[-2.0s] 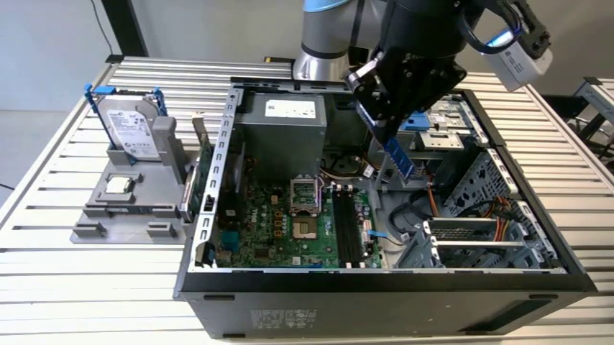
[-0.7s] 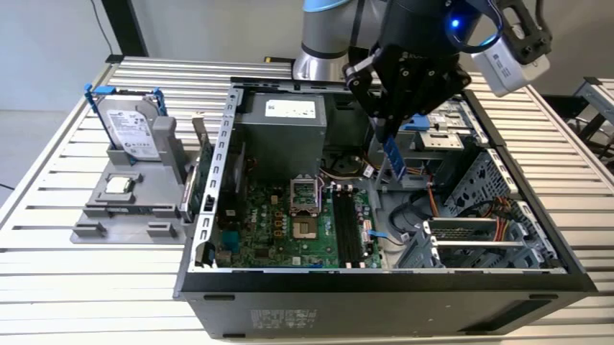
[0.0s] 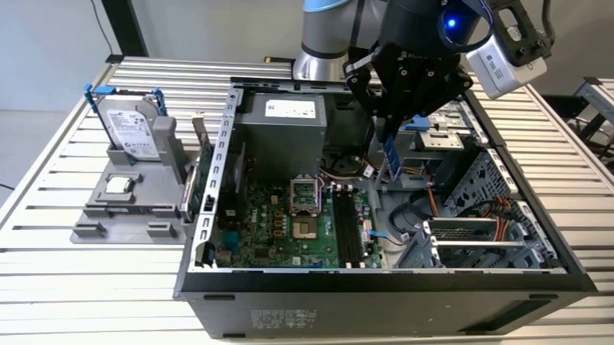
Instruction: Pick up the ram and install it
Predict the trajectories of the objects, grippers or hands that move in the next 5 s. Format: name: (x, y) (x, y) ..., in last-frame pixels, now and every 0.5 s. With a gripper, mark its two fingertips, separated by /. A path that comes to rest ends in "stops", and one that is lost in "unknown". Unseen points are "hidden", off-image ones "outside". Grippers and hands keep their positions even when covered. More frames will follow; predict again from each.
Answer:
blue RAM stick: (386, 135) (386, 136) (385, 138) (383, 141) (382, 144) (382, 145) (381, 146) (381, 146) (380, 150) (378, 155) (376, 161)
gripper: (384, 137)/(384, 137) (384, 137)/(384, 137) (383, 140)/(383, 140) (381, 145)/(381, 145) (380, 149)/(380, 149) (380, 149)/(380, 149) (380, 150)/(380, 150) (380, 150)/(380, 150) (379, 154)/(379, 154) (377, 159)/(377, 159) (375, 163)/(375, 163)

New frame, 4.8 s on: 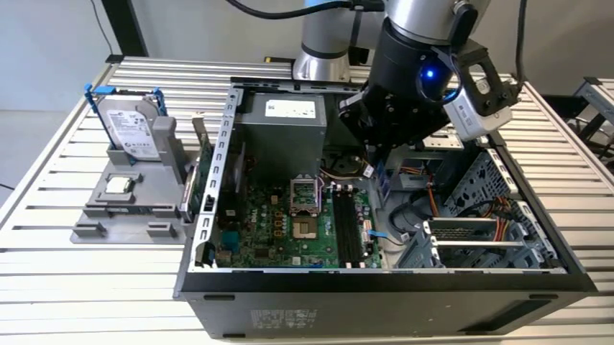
blue RAM stick: (377, 158) (376, 164) (374, 170) (372, 174) (371, 178) (370, 181) (369, 185) (369, 188) (367, 193) (366, 197) (364, 202)
gripper: (376, 161)/(376, 161) (375, 166)/(375, 166) (373, 170)/(373, 170) (372, 175)/(372, 175) (371, 179)/(371, 179) (369, 183)/(369, 183) (369, 185)/(369, 185) (368, 187)/(368, 187) (367, 191)/(367, 191) (365, 195)/(365, 195) (364, 198)/(364, 198)

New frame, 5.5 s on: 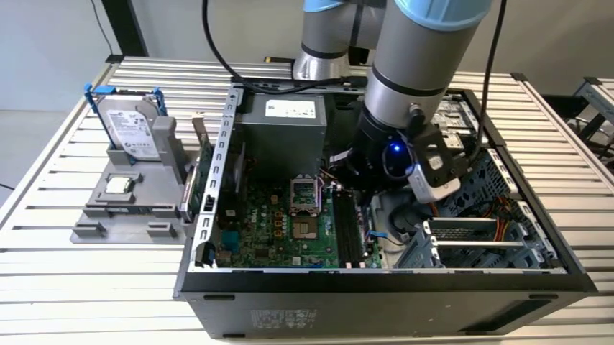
blue RAM stick: (363, 206) (362, 209) (362, 214) (362, 217) (361, 219) (360, 220) (360, 222) stops
gripper: (363, 202)/(363, 202) (361, 205)/(361, 205) (361, 209)/(361, 209) (361, 212)/(361, 212) (361, 214)/(361, 214) (361, 216)/(361, 216) (358, 218)/(358, 218) stops

